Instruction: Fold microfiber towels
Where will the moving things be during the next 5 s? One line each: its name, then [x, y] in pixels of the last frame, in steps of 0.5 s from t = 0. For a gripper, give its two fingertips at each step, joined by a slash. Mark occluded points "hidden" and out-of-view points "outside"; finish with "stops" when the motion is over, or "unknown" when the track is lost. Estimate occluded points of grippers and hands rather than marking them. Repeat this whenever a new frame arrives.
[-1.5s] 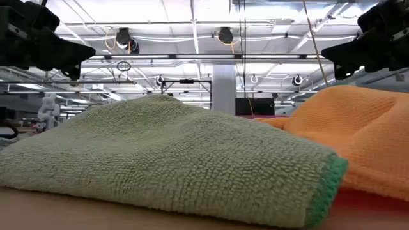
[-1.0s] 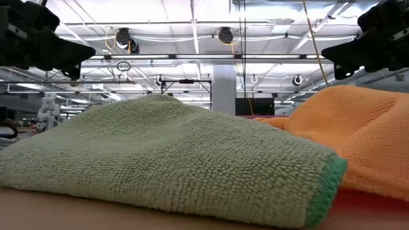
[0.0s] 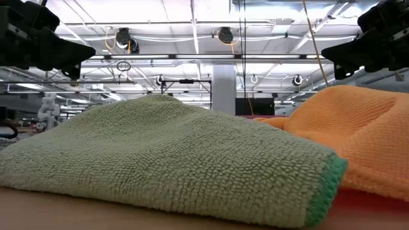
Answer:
robot's left gripper: [94, 53]/[93, 52] [94, 53]/[93, 52] [94, 53]/[93, 52] [94, 53]/[93, 52] [94, 50]/[93, 49] [91, 25]/[89, 23] outside [76, 17]/[75, 15] [51, 56]/[49, 55] [60, 53]/[58, 52] outside
robot's right gripper: [324, 65]/[324, 65] [324, 65]/[324, 65] [324, 65]/[324, 65] [324, 65]/[324, 65] [324, 65]/[324, 65] [323, 63]/[323, 63] [323, 63]/[323, 63] [320, 73]/[320, 73] [307, 74]/[306, 76] outside outside

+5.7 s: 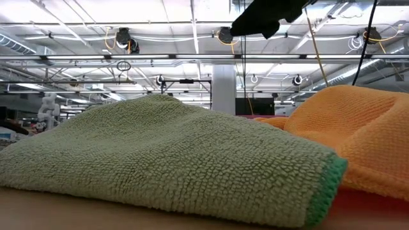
gray waffle towel: [6, 144] [6, 144] [9, 114] [13, 89] [20, 83] [30, 74] [51, 69] [77, 67] [105, 83] [105, 91] [101, 93]
robot's left gripper: outside outside outside [28, 22]/[28, 22] [49, 20]/[49, 20] outside outside outside [26, 17]/[25, 17] outside outside
robot's right gripper: [233, 29]/[231, 34] [220, 29]/[219, 35] [181, 28]/[183, 36] [137, 9]/[144, 27] [56, 47]/[81, 66] [58, 114]/[70, 119] outside outside [197, 20]/[197, 22] [236, 91]/[231, 96] [225, 143]/[220, 136]

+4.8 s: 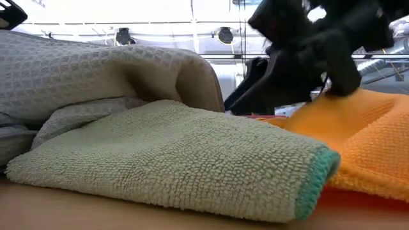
gray waffle towel: [102, 93] [99, 93] [95, 91] [97, 91] [99, 84] [99, 89] [96, 93] [91, 69] [115, 41] [152, 54] [189, 77]
green microfiber towel: [178, 160] [178, 160] [167, 160] [167, 160] [169, 160] [167, 160] [167, 158] [172, 158] [183, 140] [179, 146] [171, 158]
orange microfiber towel: [352, 143] [351, 156] [342, 161] [336, 158] [326, 146] [330, 155] [334, 158] [331, 157] [329, 157] [329, 159] [329, 162]
robot's left gripper: outside outside outside outside [1, 24]/outside [10, 35]/[9, 34] [21, 41]/[20, 41] outside outside outside outside
robot's right gripper: [231, 116]/[224, 113] [228, 141]/[223, 138] [208, 164]/[206, 157] [226, 123]/[225, 123] [231, 88]/[230, 88] [239, 102]/[234, 99] [215, 124]/[212, 119] [210, 48]/[210, 48] outside outside outside

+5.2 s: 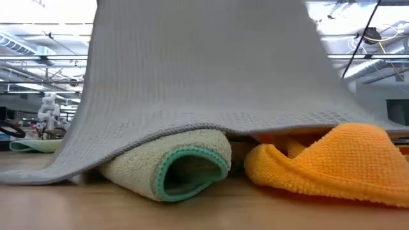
gray waffle towel: [204, 86] [199, 93] [197, 94] [195, 97] [196, 99] [200, 96] [201, 105] [201, 115] [199, 120] [196, 126] [195, 128]
robot's left gripper: outside [113, 6]/[112, 6] [93, 5]/[92, 5] [84, 25]/[83, 25] [96, 8]/[95, 7] outside [85, 37]/[84, 36] [71, 66]/[71, 65] [60, 63]/[48, 50] [54, 57]/[16, 25] [27, 126]/outside
robot's right gripper: outside [289, 20]/[289, 20] [314, 41]/[314, 41] [343, 82]/[343, 82] [329, 67]/[329, 67] [322, 50]/[322, 50] [352, 77]/[352, 77] [373, 97]/[372, 98] [405, 98]/[392, 111] outside outside

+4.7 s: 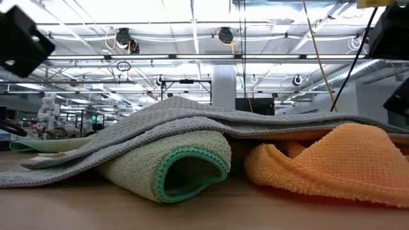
gray waffle towel: [195, 128] [195, 128] [195, 128] [195, 128] [194, 127] [187, 121] [180, 116] [184, 123] [185, 128] stops
robot's left gripper: [37, 57]/outside [28, 146]/outside [34, 140]/outside [51, 147]/[19, 153] [53, 167]/[31, 174] [33, 147]/[33, 147] [18, 55]/[18, 54] outside outside [15, 57]/outside [108, 114]/[90, 109]
robot's right gripper: outside outside outside outside outside outside outside outside outside outside [353, 57]/[337, 74]

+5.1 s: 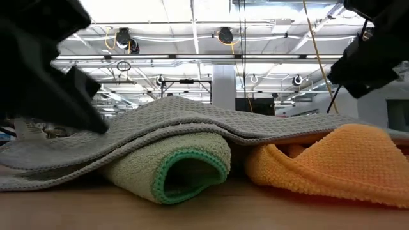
gray waffle towel: [185, 129] [181, 130] [177, 131] [176, 131] [174, 131] [165, 127] [154, 122] [148, 119] [148, 120] [150, 122] [160, 121]
green microfiber towel: [168, 165] [168, 167] [169, 168] [169, 168] [169, 168] [169, 168] [169, 168] [169, 168] [169, 168] [179, 170] [214, 168]
robot's left gripper: [104, 132]/[83, 129] [87, 114]/[55, 102] [109, 100]/[103, 99] [128, 122]/[116, 117] [107, 138]/[93, 132] [101, 81]/[101, 80] [95, 55]/[94, 54] [102, 51]/[101, 50] [104, 53]/[103, 51] [98, 53]/[96, 51] [60, 62]/[55, 58]
robot's right gripper: [352, 61]/[334, 78] [375, 158]/[357, 163] [358, 88]/[346, 94] [320, 104]/[312, 106] [294, 83]/[289, 87] [187, 34]/[189, 40] [110, 44]/[127, 59] outside/[18, 95] outside/[36, 159] [39, 207]/[41, 206] [61, 195]/[69, 190]

